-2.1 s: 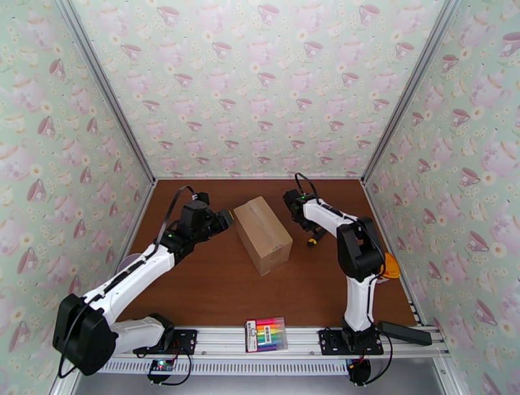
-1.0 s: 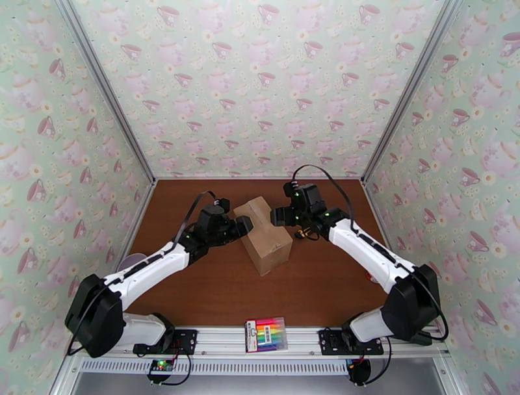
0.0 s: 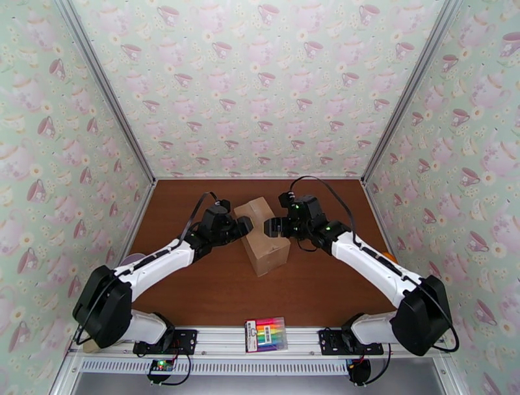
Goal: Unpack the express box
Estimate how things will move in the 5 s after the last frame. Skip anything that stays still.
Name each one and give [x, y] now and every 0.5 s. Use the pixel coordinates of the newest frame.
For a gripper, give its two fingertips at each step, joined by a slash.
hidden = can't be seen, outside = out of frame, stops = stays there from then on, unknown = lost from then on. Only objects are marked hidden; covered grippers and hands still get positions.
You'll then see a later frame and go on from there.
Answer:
brown cardboard box: [262, 236] [262, 236] [262, 235] [262, 234] [263, 234] [266, 233] [268, 233] [272, 233] stops
left gripper: [252, 228]/[248, 219] [253, 229]/[248, 219] [253, 229]/[249, 219] [253, 229]/[249, 219] [253, 229]/[249, 219] [253, 229]/[249, 219] [253, 229]/[249, 219] [253, 230]/[249, 220] [257, 228]/[253, 218] [262, 226]/[258, 216] [267, 225]/[263, 215]
right gripper: [266, 233]/[265, 223] [261, 238]/[259, 227] [259, 240]/[256, 230] [260, 239]/[257, 229] [262, 238]/[259, 227] [265, 236]/[262, 226] [269, 234]/[266, 224] [274, 231]/[271, 220] stops

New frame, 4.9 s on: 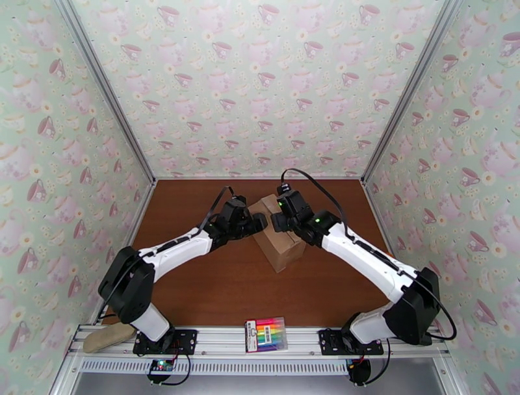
brown cardboard box: [276, 232] [276, 232] [278, 231] [280, 230] [281, 228] [283, 225] [286, 223] [283, 225] [280, 227] [277, 228] [275, 229]
left gripper: [266, 225]/[263, 215] [267, 225]/[264, 215] [267, 225]/[264, 215] [267, 225]/[264, 216] [266, 226]/[263, 216] [264, 227]/[261, 218] [254, 234]/[251, 225] [255, 227]/[252, 217] [256, 219]/[254, 209] [264, 209]/[262, 199] [276, 217]/[277, 208]
right gripper: [275, 230]/[272, 219] [273, 233]/[270, 223] [276, 233]/[273, 223] [282, 227]/[278, 217] [292, 222]/[289, 211] [297, 217]/[296, 205] [303, 214]/[302, 203] [301, 218]/[300, 207] [300, 221]/[299, 211] [297, 223]/[297, 213] [296, 225]/[296, 214]

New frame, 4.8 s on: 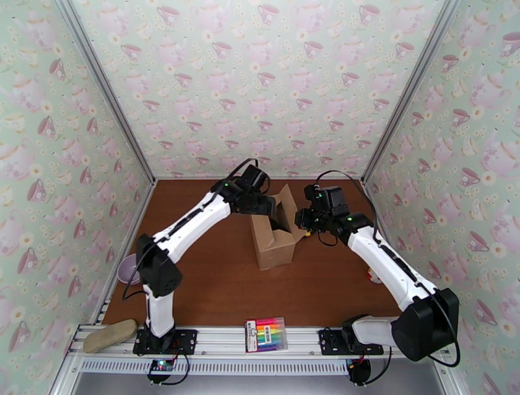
brown cardboard box: [275, 228] [275, 229] [274, 230] [274, 230] [273, 231] [272, 231] [273, 232] [272, 234] [269, 234] [266, 233] [261, 234]
black-haired plush doll: [275, 232] [274, 232] [273, 232] [272, 233] [271, 233] [271, 233] [270, 233] [269, 234] [266, 235] [263, 237] [261, 237]
left gripper: [275, 212]/[275, 202] [277, 225]/[280, 217] [269, 224]/[272, 216] [259, 225]/[263, 217] [247, 233]/[249, 224] [245, 235]/[247, 227] [245, 239]/[247, 231] [245, 243]/[247, 235] [247, 250]/[250, 241] [250, 256]/[252, 248] [251, 260]/[253, 252]
right gripper: [297, 224]/[296, 214] [296, 226]/[296, 215] [296, 226]/[296, 216] [296, 227]/[296, 216] [294, 227]/[294, 216] [293, 225]/[293, 214] [293, 226]/[293, 215] [292, 228]/[292, 218] [286, 221]/[286, 211] [277, 215]/[277, 205] [261, 209]/[261, 200]

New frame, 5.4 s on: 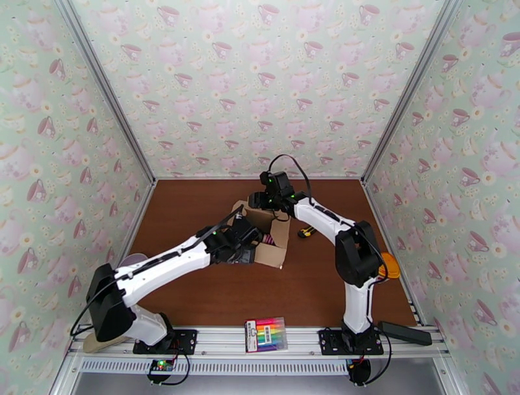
brown cardboard box: [260, 234] [257, 231] [257, 230] [257, 230] [255, 229] stops
left gripper: [251, 263]/[253, 255] [243, 250]/[246, 241] [242, 239]/[246, 230] [247, 238]/[251, 229] [243, 237]/[246, 228] [236, 235]/[239, 226] [234, 235]/[238, 226] [241, 238]/[245, 230] [235, 235]/[239, 226] [221, 228]/[225, 219] [214, 229]/[217, 220]
right gripper: [250, 206]/[250, 196] [258, 203]/[258, 192] [266, 214]/[266, 203] [266, 236]/[265, 224] [266, 241]/[264, 230] [273, 241]/[271, 231] [279, 245]/[277, 234] [282, 247]/[280, 236] [285, 248]/[283, 238] [288, 249]/[286, 239] [289, 248]/[288, 237]

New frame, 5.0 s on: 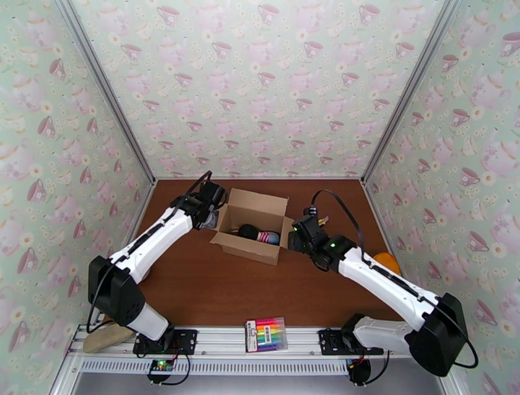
black-haired plush doll: [258, 235] [256, 231] [254, 226] [254, 225] [254, 225] [254, 225] [254, 225] [254, 225] [254, 226] [254, 225] [254, 220]
left gripper: [214, 228]/[217, 219] [213, 230]/[216, 221] [213, 230]/[215, 221] [213, 227]/[215, 217] [212, 222]/[212, 209] [209, 223]/[209, 210] [207, 227]/[207, 214] stops
right gripper: [289, 249]/[288, 237] [283, 243]/[283, 232] [281, 235]/[281, 225] [279, 225]/[280, 214] [264, 213]/[264, 202] [241, 226]/[238, 214] [236, 229]/[234, 218] [237, 230]/[235, 219] [239, 231]/[237, 221] [241, 228]/[238, 220] [241, 221]/[239, 213]

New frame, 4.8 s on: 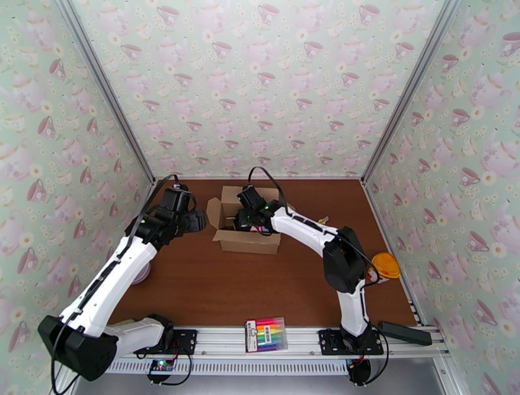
black-haired plush doll: [254, 223] [253, 215] [256, 204] [263, 215] [271, 252] [269, 278] [260, 283] [258, 283] [259, 286] stops
left gripper: [205, 227]/[204, 214] [205, 227]/[204, 214] [205, 227]/[204, 214] [204, 228]/[202, 215] [201, 231]/[199, 218] [199, 237]/[197, 224] [201, 237]/[198, 224] [201, 237]/[198, 223] [201, 237]/[198, 223] [199, 237]/[196, 224] [194, 237]/[191, 224]
right gripper: [241, 224]/[239, 216] [240, 215]/[239, 207] [244, 204]/[242, 195] [252, 214]/[250, 204] [262, 252]/[260, 242] [261, 279]/[260, 269] [250, 284]/[250, 275] [247, 285]/[247, 274] [246, 287]/[244, 270] [259, 276]/[258, 261] [286, 258]/[287, 245]

